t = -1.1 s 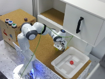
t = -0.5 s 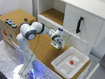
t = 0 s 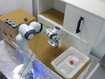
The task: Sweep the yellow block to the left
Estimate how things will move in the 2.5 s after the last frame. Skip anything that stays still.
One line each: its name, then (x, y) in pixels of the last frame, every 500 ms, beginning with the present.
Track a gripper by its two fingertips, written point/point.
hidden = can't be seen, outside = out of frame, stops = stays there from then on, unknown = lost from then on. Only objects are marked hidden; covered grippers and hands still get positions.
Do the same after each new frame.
yellow block: (52, 46) (50, 45) (47, 42) (44, 40) (41, 39) (40, 38)
gripper: (55, 45)/(55, 45) (52, 43)/(52, 43) (49, 41)/(49, 41) (46, 38)/(46, 38) (43, 37)/(43, 37) (42, 35)/(42, 35)

